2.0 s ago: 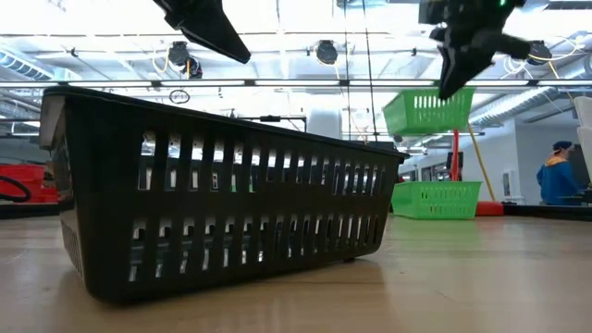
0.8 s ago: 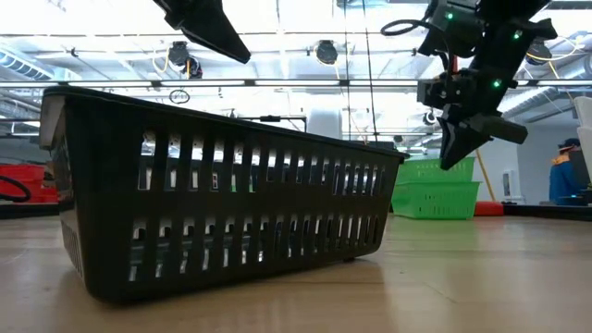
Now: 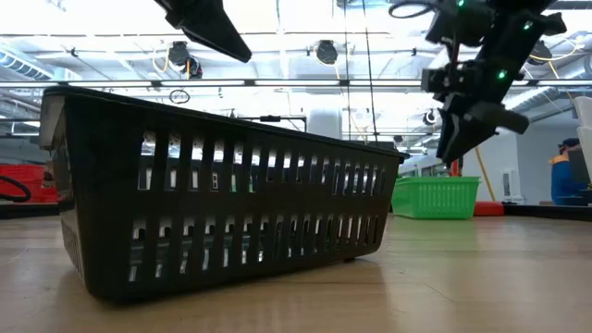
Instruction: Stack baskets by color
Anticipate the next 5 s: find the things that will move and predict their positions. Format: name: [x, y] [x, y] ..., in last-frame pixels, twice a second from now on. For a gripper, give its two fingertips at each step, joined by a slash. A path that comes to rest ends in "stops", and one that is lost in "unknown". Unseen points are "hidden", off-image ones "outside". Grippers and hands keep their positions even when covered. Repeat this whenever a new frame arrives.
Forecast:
white plastic bin with handles: hidden hidden hidden hidden hidden hidden hidden [209, 85] [265, 61] [333, 82] [342, 68]
robot's left gripper: [250, 60]/[251, 58] [251, 72]/[253, 71] [208, 121]/[216, 123] [187, 133]/[191, 138] [157, 172]/[158, 179] [155, 181]/[155, 181] [173, 138]/[173, 138] [194, 66]/[194, 66] [247, 40]/[247, 40] [312, 68]/[312, 67] [322, 57]/[323, 57]
robot's right gripper: [449, 157]/[444, 153] [450, 112]/[444, 112] [471, 94]/[457, 97] [481, 82]/[464, 87] [481, 74]/[465, 80] [481, 74]/[465, 80] [481, 75]/[465, 81] [480, 75]/[464, 81] [463, 26]/[448, 39] outside [348, 50]/[348, 53]

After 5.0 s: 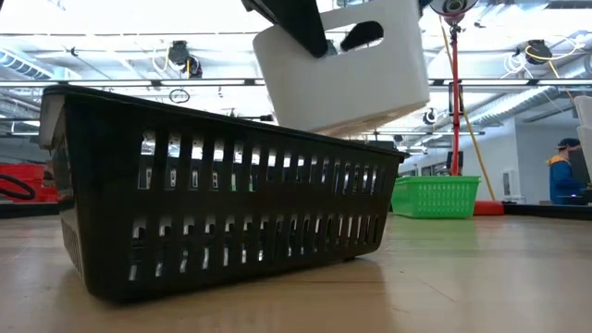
white plastic bin with handles: [342, 68] [345, 68] [350, 68] [366, 65] [407, 61] [459, 57] [500, 42] [541, 8] hidden hidden [587, 23]
robot's left gripper: [322, 57]/[323, 57] [322, 55]/[322, 55] [325, 54]/[325, 54] [345, 39]/[345, 39] [353, 32]/[353, 32] [379, 15]/[384, 11] outside outside outside outside outside
robot's right gripper: [348, 50]/[348, 53] [349, 78]/[350, 79] [359, 88]/[358, 90] [366, 93]/[366, 93] [378, 99]/[376, 101] [383, 90]/[383, 90] [445, 41]/[445, 41] outside outside outside outside

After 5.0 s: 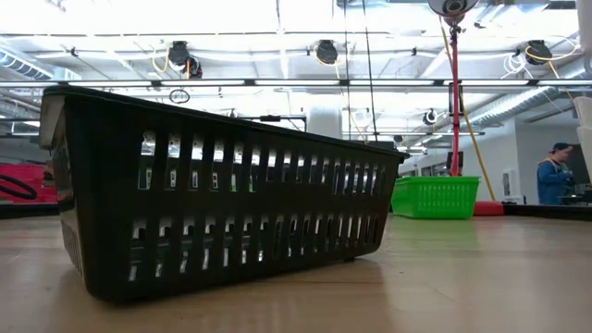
white plastic bin with handles: [587, 23] [588, 42] hidden hidden hidden hidden hidden hidden hidden hidden hidden
black slotted plastic basket: [216, 194] [216, 194] [216, 194] [216, 194] [216, 194] [216, 194] [215, 194] [211, 195] [223, 197] [155, 128] [87, 60]
robot's left gripper: outside outside outside outside outside outside [333, 104]/[362, 75] [301, 156]/[315, 149] [263, 153]/[263, 152] outside outside

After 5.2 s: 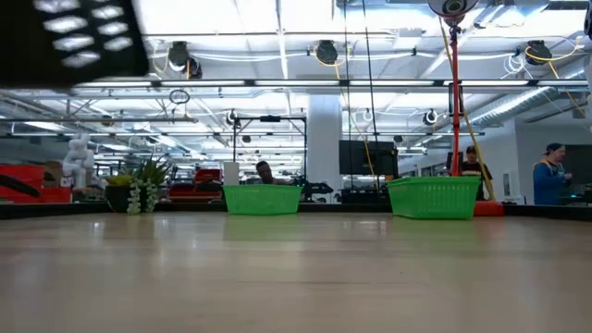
black slotted plastic basket: [60, 32] [6, 44] hidden hidden hidden hidden hidden hidden hidden hidden hidden
robot's left gripper: outside outside outside outside outside outside outside outside outside [204, 34]/[205, 34] [257, 106]/[257, 110]
robot's right gripper: outside outside outside outside outside outside outside outside outside [395, 19]/[390, 24] [400, 48]/[391, 49]

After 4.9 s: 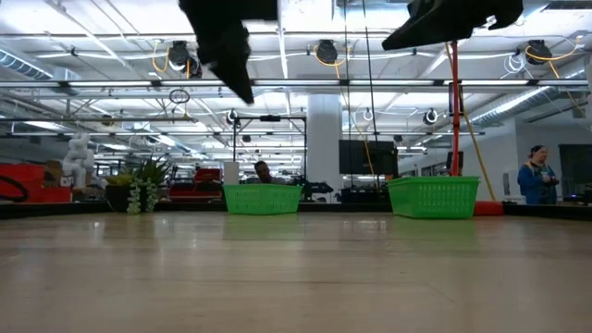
green slotted plastic basket: [263, 199] [263, 199] [263, 199] [262, 199] [266, 174] [283, 145] [305, 126] [308, 120] [318, 114] [334, 109] [354, 107]
robot's left gripper: [251, 97]/[251, 100] [254, 135]/[253, 140] [258, 170]/[254, 179] [261, 188]/[258, 197] [264, 180]/[264, 181] [308, 129]/[308, 130] [313, 135]/[313, 136] [318, 127]/[318, 129] [324, 117]/[324, 118] [335, 103]/[330, 120] [349, 70]/[349, 116]
robot's right gripper: [395, 44]/[387, 46] [413, 37]/[403, 38] [413, 29]/[405, 29] [410, 34]/[403, 33] [407, 34]/[400, 34] [373, 62]/[377, 62] [346, 69]/[351, 66] [349, 82]/[357, 76] [352, 86]/[353, 86] [354, 87]/[354, 86] [366, 75]/[366, 75]

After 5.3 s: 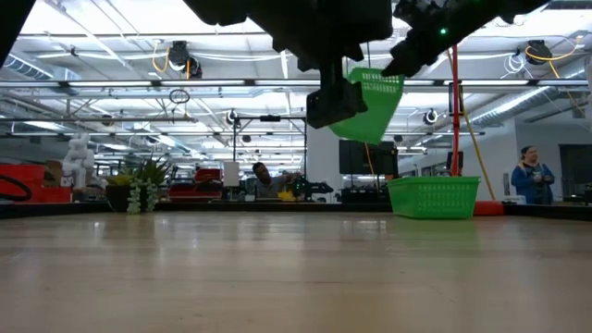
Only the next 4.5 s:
green slotted plastic basket: [365, 105] [381, 111] [395, 119] [409, 132] [426, 142] [430, 157] [433, 173] [434, 176] [433, 184] [433, 190]
robot's left gripper: [361, 54]/[364, 105] [353, 37]/[366, 80] [336, 50]/[349, 81] [334, 55]/[346, 86] [339, 57]/[351, 86] [350, 55]/[362, 80] [350, 60]/[361, 84] [350, 60]/[362, 84] [351, 58]/[365, 80] [353, 54]/[369, 74]
robot's right gripper: [385, 71]/[385, 71] [399, 77]/[399, 77] [401, 90]/[401, 90] [410, 107]/[410, 107] [424, 117]/[424, 117] [423, 131]/[423, 131] [426, 147]/[426, 148] [428, 153]/[428, 154] [425, 140]/[425, 140] [422, 159]/[422, 158]

